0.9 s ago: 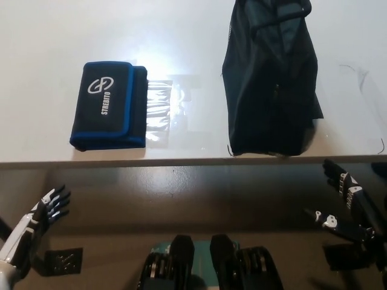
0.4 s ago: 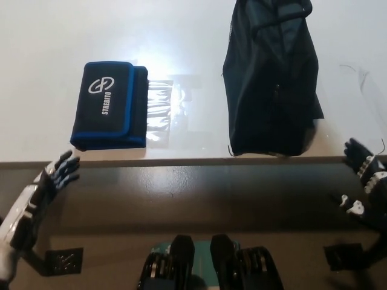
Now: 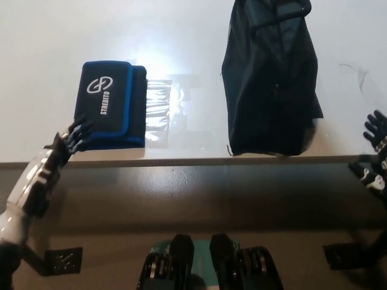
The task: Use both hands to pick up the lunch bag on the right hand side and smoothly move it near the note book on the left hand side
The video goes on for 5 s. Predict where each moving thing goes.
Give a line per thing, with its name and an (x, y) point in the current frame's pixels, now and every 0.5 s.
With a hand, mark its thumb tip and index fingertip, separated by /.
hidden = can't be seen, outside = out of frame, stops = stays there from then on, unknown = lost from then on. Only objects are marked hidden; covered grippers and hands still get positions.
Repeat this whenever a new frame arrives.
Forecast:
black lunch bag: (271, 74) (271, 74) (271, 74) (271, 74) (271, 74) (267, 70) (256, 67) (225, 68) (180, 74) (159, 77) (156, 74)
left robot hand: (59, 135)/(83, 117) (104, 75)/(132, 56) (148, 13)/(169, 7) (184, 0)/(203, 3) (210, 2)/(221, 19) (232, 0)/(241, 18) (228, 0)/(238, 18) (188, 10)/(201, 23) (130, 28)/(144, 36) (101, 28)/(118, 35) (104, 15)/(121, 24)
right robot hand: (350, 165)/(377, 111) (366, 116)/(386, 66) (369, 65)/(385, 19) (357, 51)/(372, 4) (324, 48)/(338, 6) (303, 26)/(307, 3) (284, 19)/(289, 2) (249, 21)/(255, 7) (189, 23)/(194, 7) (156, 27)/(163, 12) (153, 26)/(165, 13)

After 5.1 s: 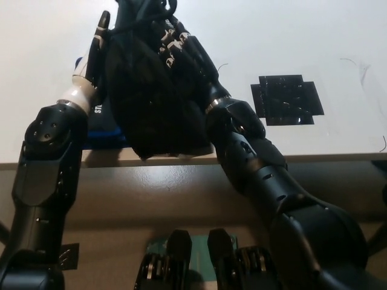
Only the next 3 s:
black lunch bag: (157, 73) (172, 72) (180, 72) stops
left robot hand: (106, 12)/(123, 22) (114, 7)/(137, 13) (91, 5)/(115, 8) (71, 28)/(99, 22) (48, 123)/(74, 109) (44, 181)/(67, 162) (41, 189)/(62, 170)
right robot hand: (154, 25)/(167, 13) (181, 21)/(191, 7) (252, 25)/(268, 0) (281, 23)/(299, 0) (322, 114)/(347, 72) (323, 179)/(354, 129) (312, 190)/(341, 138)

